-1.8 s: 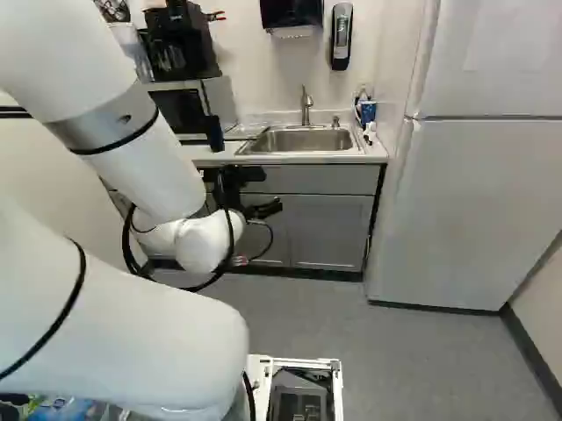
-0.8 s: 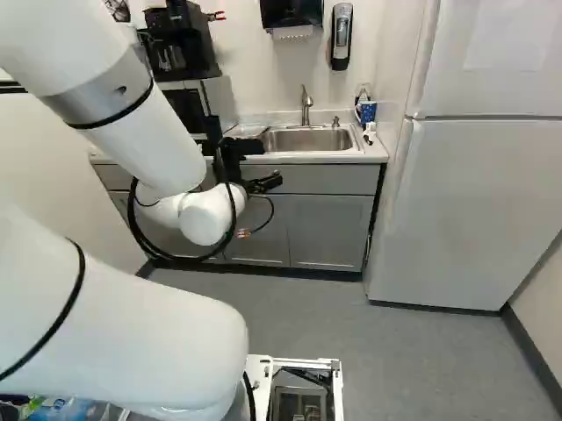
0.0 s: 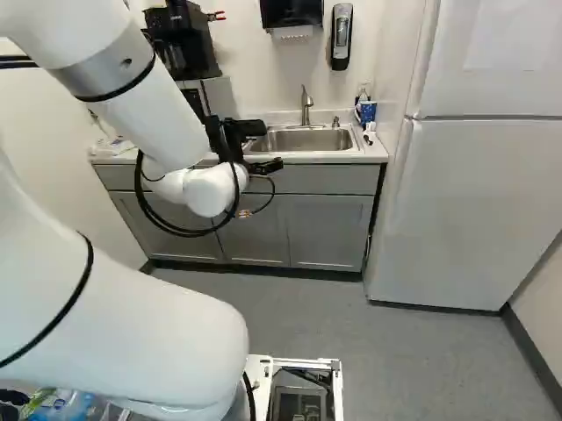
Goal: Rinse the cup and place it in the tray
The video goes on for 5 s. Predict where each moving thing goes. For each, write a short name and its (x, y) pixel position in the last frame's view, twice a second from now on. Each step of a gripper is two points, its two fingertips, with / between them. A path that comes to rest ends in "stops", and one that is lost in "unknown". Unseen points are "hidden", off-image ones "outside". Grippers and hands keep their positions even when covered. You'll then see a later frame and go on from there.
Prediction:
robot gripper: (238, 159)/(281, 160) (239, 153)/(282, 154) (239, 145)/(282, 146) (240, 138)/(283, 140) (240, 131)/(283, 133) (240, 124)/(283, 127) (240, 117)/(283, 121) (239, 112)/(282, 116) (239, 106)/(282, 111) (238, 99)/(281, 103) (237, 92)/(280, 96)

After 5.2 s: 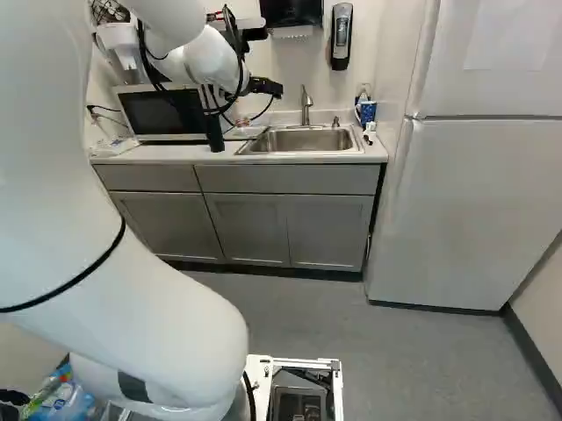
metal faucet handle: (305, 92) (310, 91) (335, 91) (340, 93) (328, 93) (315, 95) (305, 96) (304, 97) (302, 98) (306, 97) (326, 98)
dark blue cup: (214, 133) (218, 133) (233, 134) (229, 137) (210, 140) (190, 145) (175, 148) (172, 149) (169, 150) (170, 150) (186, 151)

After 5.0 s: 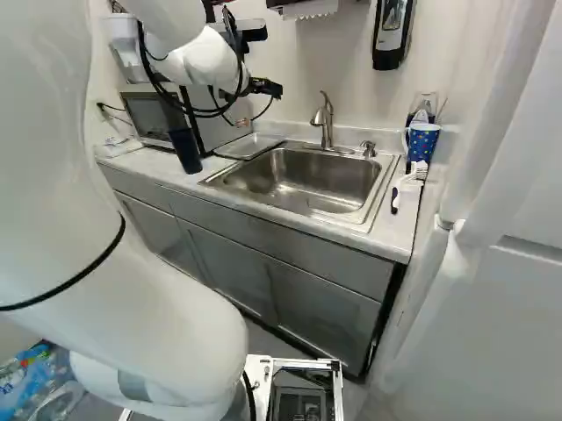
robot gripper: (237, 92)/(280, 96) (237, 92)/(280, 96) (238, 92)/(281, 96) (247, 92)/(289, 97) (260, 93)/(300, 97) (273, 96)/(312, 101) (283, 101)/(322, 103) (285, 101)/(324, 103) (285, 96)/(325, 98) (286, 89)/(326, 90) (284, 87)/(325, 89)

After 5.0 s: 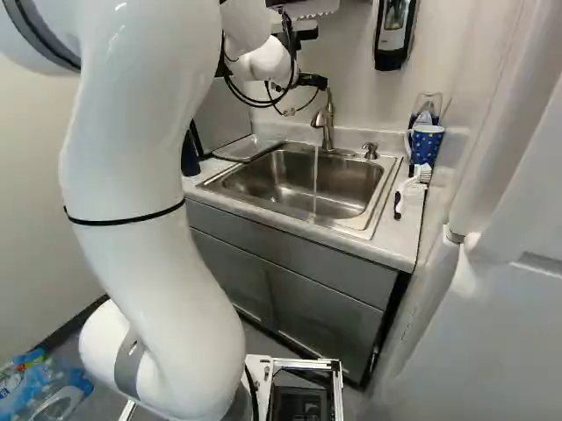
robot gripper: (284, 87)/(325, 89) (270, 91)/(311, 93) (257, 106)/(298, 108) (247, 125)/(289, 128) (243, 143)/(285, 149) (251, 147)/(294, 155) (260, 149)/(303, 159) (259, 149)/(301, 160) (249, 150)/(292, 158) (240, 150)/(283, 156) (223, 151)/(267, 157)

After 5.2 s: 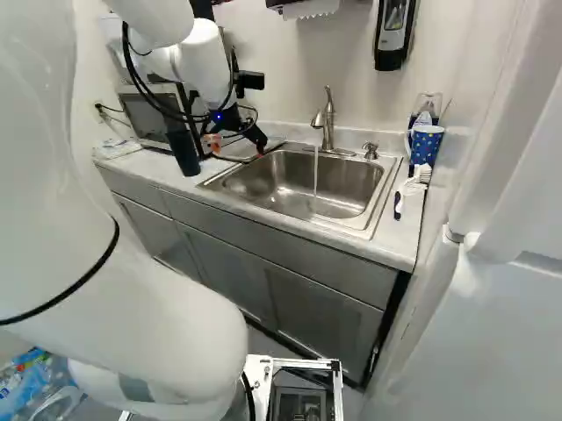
robot gripper: (217, 152)/(261, 157) (201, 153)/(246, 157) (185, 154)/(232, 157) (169, 156)/(217, 157) (159, 157)/(208, 157) (158, 155)/(206, 156) (159, 154)/(206, 154) (165, 158)/(210, 152) (168, 157)/(212, 146) (166, 156)/(210, 144) (163, 156)/(207, 143)

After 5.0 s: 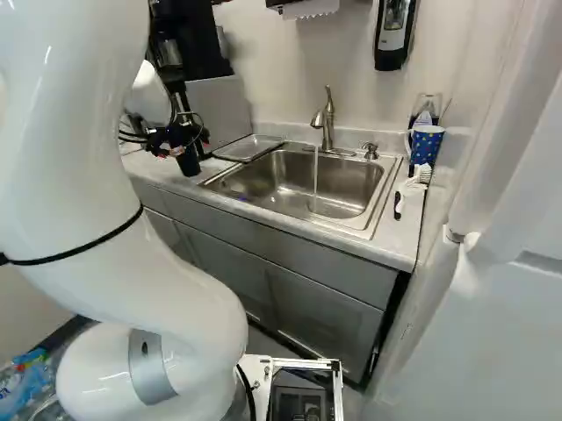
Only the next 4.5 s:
robot gripper: (163, 156)/(207, 143) (164, 157)/(207, 143) (162, 153)/(207, 142) (159, 148)/(206, 140) (157, 145)/(205, 139) (156, 144)/(205, 140) (157, 143)/(206, 140) (160, 143)/(209, 141) (162, 146)/(210, 146) (168, 148)/(203, 148)

